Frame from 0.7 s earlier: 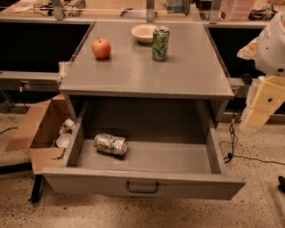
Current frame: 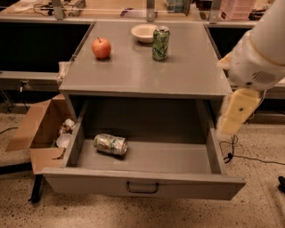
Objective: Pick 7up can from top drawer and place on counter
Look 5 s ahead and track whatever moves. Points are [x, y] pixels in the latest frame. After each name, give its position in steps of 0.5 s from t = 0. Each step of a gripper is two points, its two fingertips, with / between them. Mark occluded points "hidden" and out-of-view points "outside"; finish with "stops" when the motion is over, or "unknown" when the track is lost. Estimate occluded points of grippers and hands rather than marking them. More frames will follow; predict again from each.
robot gripper with yellow fingers: [222, 136]/[218, 65] [191, 145]/[190, 80] [161, 155]/[163, 96] [138, 162]/[142, 108] [130, 164]/[134, 114] [122, 167]/[127, 119] [118, 165]/[125, 122] [114, 166]/[120, 125] [112, 160]/[116, 132] [110, 154]/[113, 136] [114, 151]/[117, 132]

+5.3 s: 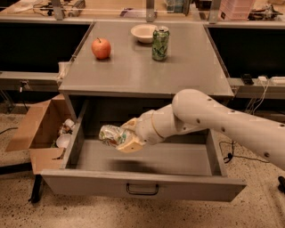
silver-green 7up can: [117, 138] [127, 133] [133, 124] [142, 108] [156, 85] [159, 80] [166, 72] [174, 69] stops
robot gripper with yellow fingers: [118, 148]/[121, 127] [127, 145]/[130, 123] [133, 136]/[136, 114] [142, 119]/[146, 98] [155, 96]/[160, 75] [157, 91]/[163, 71] [163, 81]/[169, 65] [170, 75]/[175, 63] [172, 73]/[177, 62] [172, 73]/[177, 62] [170, 73]/[184, 54]

